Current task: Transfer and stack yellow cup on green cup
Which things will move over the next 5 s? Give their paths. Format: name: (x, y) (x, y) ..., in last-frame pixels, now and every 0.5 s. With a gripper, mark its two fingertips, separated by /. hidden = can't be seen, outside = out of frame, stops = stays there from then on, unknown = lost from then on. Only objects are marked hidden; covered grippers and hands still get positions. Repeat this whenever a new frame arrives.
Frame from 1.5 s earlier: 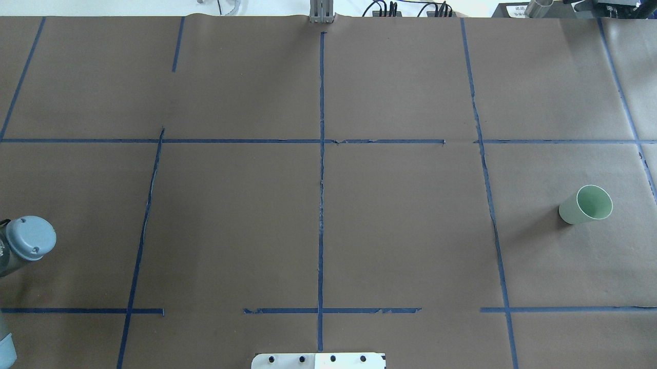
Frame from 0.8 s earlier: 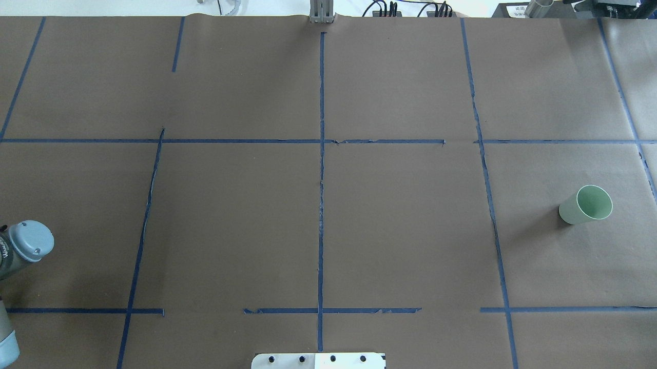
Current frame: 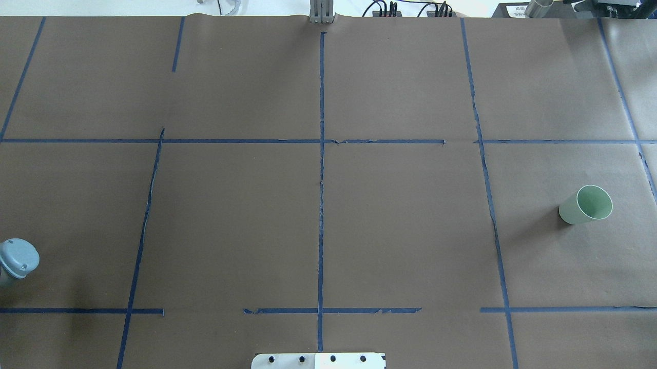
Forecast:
yellow cup: hidden hidden hidden hidden hidden (33, 120) (82, 99) (130, 80) (183, 91) (245, 127) (273, 152)
robot's left gripper: outside outside outside outside outside outside/(18, 141) (79, 108)/(106, 103) (148, 81)/(175, 85) (195, 98)/(218, 107) (246, 126)/(266, 144) (277, 154)/(294, 176)
robot's right gripper: outside outside outside outside outside (654, 177)/outside (615, 171)/(647, 163) (538, 161)/(571, 154) (446, 163)/(483, 160) (375, 159)/(416, 160) (330, 150)/(375, 158)

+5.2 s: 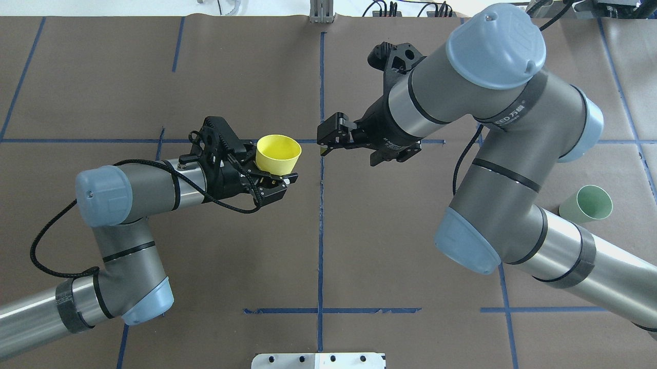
yellow cup: (277, 156) (288, 168) (293, 177) (297, 187) (302, 196) (305, 199) (305, 199) (304, 199) (307, 198) (316, 194) (346, 176)
robot's left gripper: (281, 156)/(298, 179) (291, 166)/(307, 191) (299, 180)/(315, 206) (304, 184)/(320, 212) (304, 191)/(320, 218) (308, 192)/(325, 220) (310, 192)/(327, 221) (304, 188)/(327, 228) stops
robot's right gripper: (314, 155)/(360, 165) (304, 177)/(351, 187) (303, 182)/(349, 192) (300, 192)/(346, 201) (299, 195)/(345, 204) (297, 201)/(343, 209) (305, 209)/(326, 213) (313, 211)/(315, 212) (316, 209)/(317, 210) (329, 204)/(330, 204) (370, 164)/(372, 165)

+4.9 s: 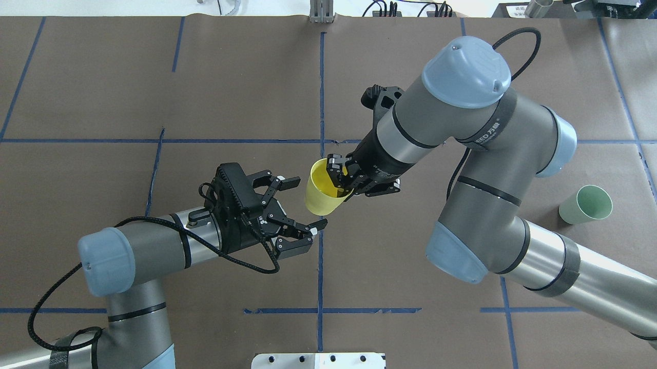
yellow cup: (326, 187) (418, 135) (507, 133) (571, 155) (599, 168) (604, 179) (606, 188) (604, 195) (594, 202) stops
robot's left gripper: (300, 184)/(324, 223) (300, 189)/(325, 226) (299, 198)/(326, 229) (301, 211)/(329, 236) (300, 215)/(328, 239) (301, 220)/(330, 243) (303, 222)/(332, 245) (304, 224)/(333, 247) (303, 227)/(333, 248) (264, 211)/(297, 225) (183, 170)/(219, 178)
robot's right gripper: (358, 175)/(360, 176) (428, 147)/(429, 147) (519, 147)/(520, 148) (588, 164)/(589, 165) (607, 180)/(608, 181) (610, 190)/(611, 191) (611, 199)/(613, 200) (609, 203)/(613, 205) (596, 196)/(629, 210) (593, 182)/(632, 199) (615, 173)/(656, 186)

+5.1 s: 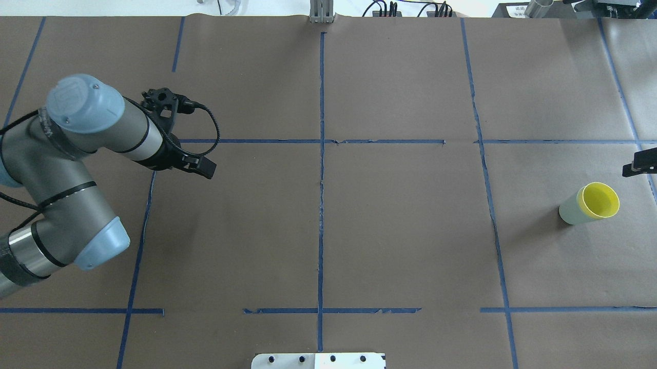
robot's left gripper: (172, 164)/(208, 174) (65, 120)/(100, 136) outside outside outside outside outside outside outside outside outside
robot's right gripper: (620, 172)/outside (653, 168)/outside outside outside outside outside outside outside outside outside outside

